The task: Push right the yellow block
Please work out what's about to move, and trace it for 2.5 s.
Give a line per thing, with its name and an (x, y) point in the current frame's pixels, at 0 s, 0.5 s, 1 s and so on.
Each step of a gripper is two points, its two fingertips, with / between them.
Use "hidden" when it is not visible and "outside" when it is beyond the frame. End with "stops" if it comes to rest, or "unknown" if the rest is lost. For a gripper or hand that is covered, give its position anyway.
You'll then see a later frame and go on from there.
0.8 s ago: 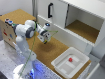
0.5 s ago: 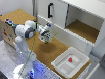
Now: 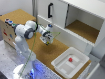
yellow block: (47, 43) (49, 45) (50, 45) stops
gripper: (47, 41)/(47, 41) (48, 42)/(48, 42) (50, 42)/(50, 42) (50, 41)/(49, 40) (51, 39)/(47, 36) (51, 39)/(47, 36)

